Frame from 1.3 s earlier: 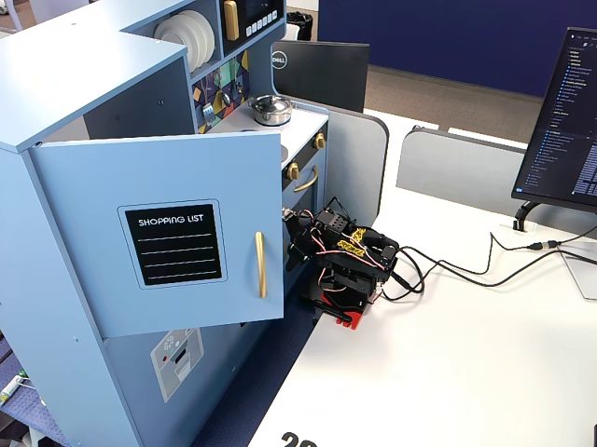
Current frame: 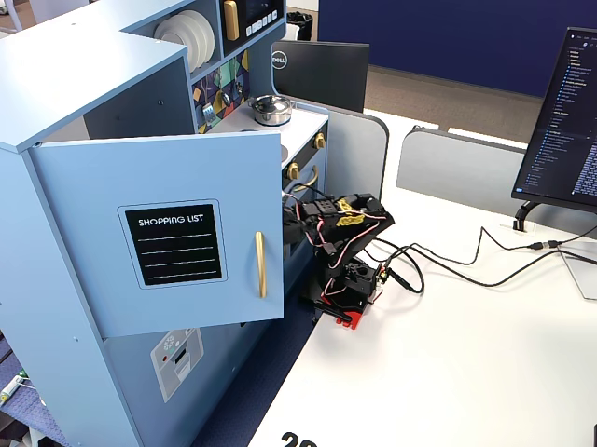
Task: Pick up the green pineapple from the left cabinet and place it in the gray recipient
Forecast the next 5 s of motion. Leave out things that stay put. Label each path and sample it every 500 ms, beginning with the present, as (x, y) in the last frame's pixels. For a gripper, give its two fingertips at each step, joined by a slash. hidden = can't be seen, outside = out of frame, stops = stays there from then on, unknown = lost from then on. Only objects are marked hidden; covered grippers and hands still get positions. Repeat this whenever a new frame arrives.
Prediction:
black robot gripper: (237, 255)/(243, 242) (211, 258)/(218, 236) (192, 256)/(199, 234) (181, 250)/(185, 237) (187, 242)/(190, 229) (233, 204)/(239, 192) (222, 177)/(230, 166) (212, 151)/(221, 141) (228, 177)/(236, 165) (244, 203)/(252, 189) (268, 263)/(272, 258)

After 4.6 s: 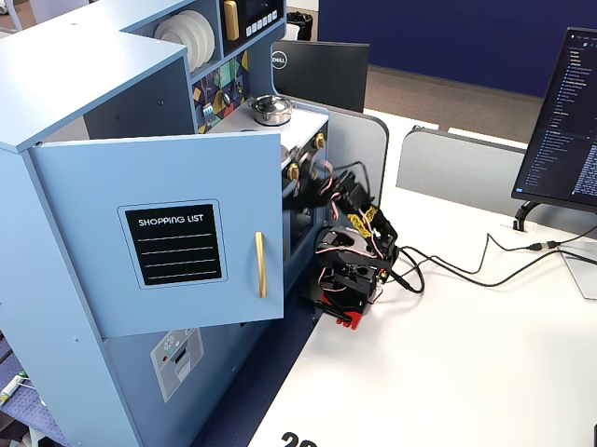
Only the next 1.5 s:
black robot gripper: (247, 209)/(255, 194) (271, 264)/(275, 260) (283, 272)/(287, 269) (283, 270)/(287, 267)

